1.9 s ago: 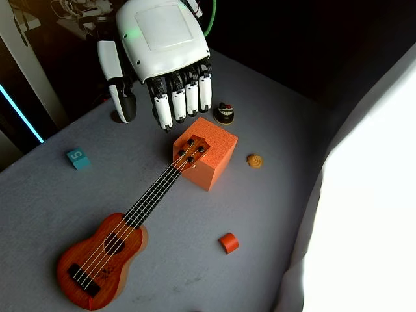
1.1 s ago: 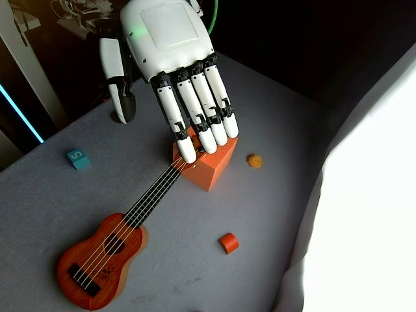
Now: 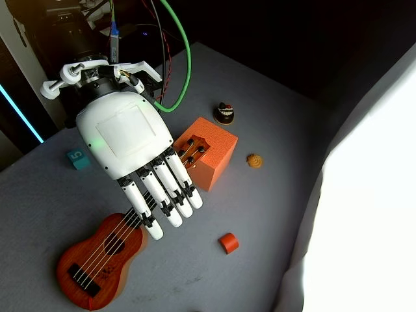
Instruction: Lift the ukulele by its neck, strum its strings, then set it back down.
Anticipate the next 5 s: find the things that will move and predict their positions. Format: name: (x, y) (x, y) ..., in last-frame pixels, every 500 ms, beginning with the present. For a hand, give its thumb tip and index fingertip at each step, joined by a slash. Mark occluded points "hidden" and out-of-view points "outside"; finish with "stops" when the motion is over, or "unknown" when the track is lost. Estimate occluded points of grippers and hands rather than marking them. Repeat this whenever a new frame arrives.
small brown ukulele: (124, 234) (124, 234) (124, 234) (124, 234) (124, 234) (124, 234) (120, 229) (118, 228) (116, 220) (106, 200) (102, 184)
right robot hand: (129, 156)/(158, 238) (141, 168)/(176, 228) (144, 179)/(178, 240) (148, 187)/(184, 246) (150, 190)/(187, 246) (149, 190)/(185, 245) (146, 189)/(159, 216) (146, 188)/(150, 205) (140, 179)/(152, 202) (133, 156)/(148, 186) (131, 138)/(147, 171)
left robot hand: outside outside outside outside outside outside outside outside (0, 159)/(6, 187) (0, 176)/(24, 208) (0, 167)/(50, 191)

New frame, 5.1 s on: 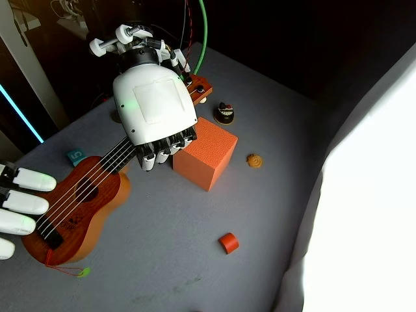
small brown ukulele: (101, 181) (100, 180) (98, 181) (99, 179) (100, 180) (100, 180) (115, 172) (111, 177) (107, 181) (107, 187) (104, 192)
right robot hand: (131, 135)/(148, 169) (129, 134)/(146, 169) (127, 134)/(144, 170) (128, 134)/(145, 169) (128, 134)/(146, 170) (129, 134)/(147, 169) (142, 122)/(159, 156) (136, 129)/(152, 160) (130, 135)/(145, 164) (128, 143)/(142, 169) (125, 152)/(138, 175)
left robot hand: (0, 164)/(55, 185) (12, 156)/(75, 177) (23, 166)/(84, 186) (23, 162)/(84, 182) (13, 153)/(73, 176) (0, 133)/(60, 153) (0, 131)/(62, 148) (0, 136)/(62, 154) (0, 140)/(62, 161) stops

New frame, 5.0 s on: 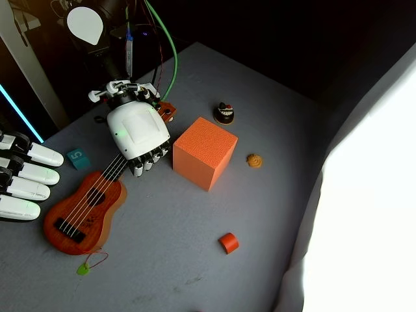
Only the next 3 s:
small brown ukulele: (104, 192) (103, 198) (102, 207) (101, 214) stops
right robot hand: (125, 152)/(138, 175) (118, 163)/(144, 187) (104, 177)/(151, 201) (93, 187)/(161, 212) (99, 182)/(178, 213) (111, 156)/(173, 172) (121, 137)/(170, 138)
left robot hand: (0, 138)/(62, 161) (0, 138)/(62, 161) (0, 138)/(61, 161) (0, 138)/(61, 161) (0, 138)/(62, 160) (0, 150)/(39, 176) (0, 155)/(18, 178)

